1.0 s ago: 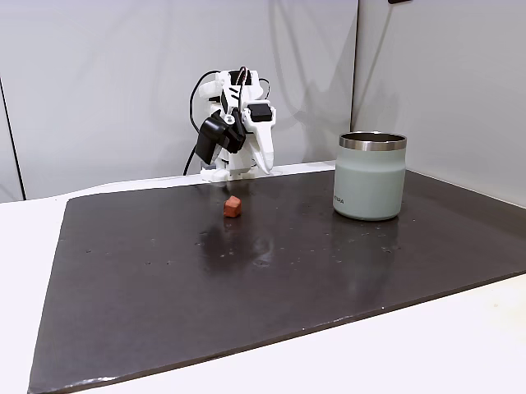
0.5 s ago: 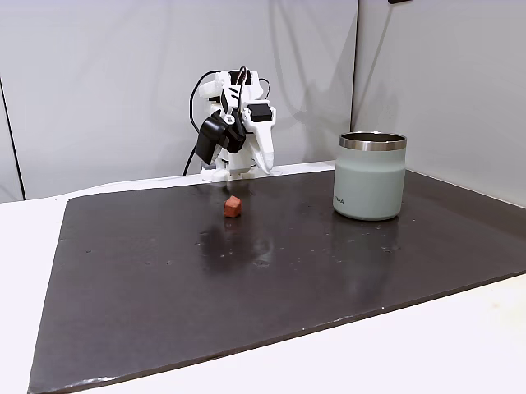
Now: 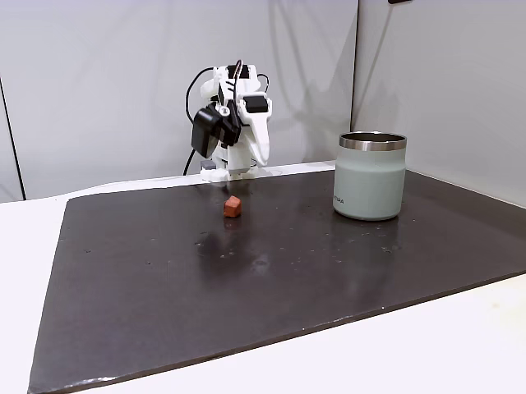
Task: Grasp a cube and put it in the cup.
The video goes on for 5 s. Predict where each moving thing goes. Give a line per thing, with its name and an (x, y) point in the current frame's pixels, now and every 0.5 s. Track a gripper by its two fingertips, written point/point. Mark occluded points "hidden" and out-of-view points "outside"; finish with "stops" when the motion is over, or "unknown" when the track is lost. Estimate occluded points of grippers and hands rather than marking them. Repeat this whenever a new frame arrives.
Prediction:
gripper: (263, 168)/(263, 168) (254, 116)/(254, 116) (229, 113)/(229, 113) (229, 138)/(229, 138) (229, 149)/(229, 149) (227, 165)/(227, 165) (227, 175)/(209, 186) (229, 185)/(207, 203) (238, 197)/(219, 216) (239, 204)/(222, 226) (239, 210)/(227, 228)

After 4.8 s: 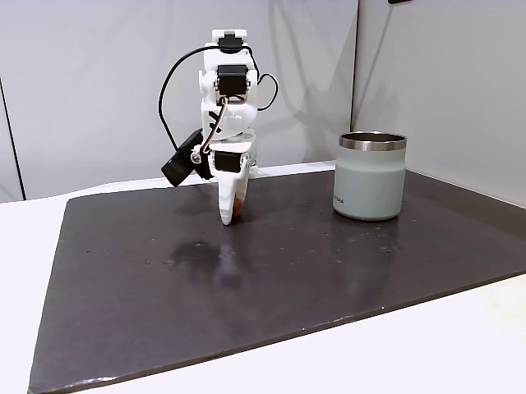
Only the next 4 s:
small red cube: (233, 207) (233, 207) (233, 200) (245, 144) (266, 113) (294, 89) (349, 101) (374, 108) hidden
gripper: (239, 209)/(225, 230) (239, 210)/(233, 220) (239, 205)/(235, 212) (250, 151)/(247, 153) (257, 111)/(255, 109) (302, 93)/(305, 89) (353, 103)/(359, 99) (375, 116)/(382, 113) (374, 116)/(398, 108)

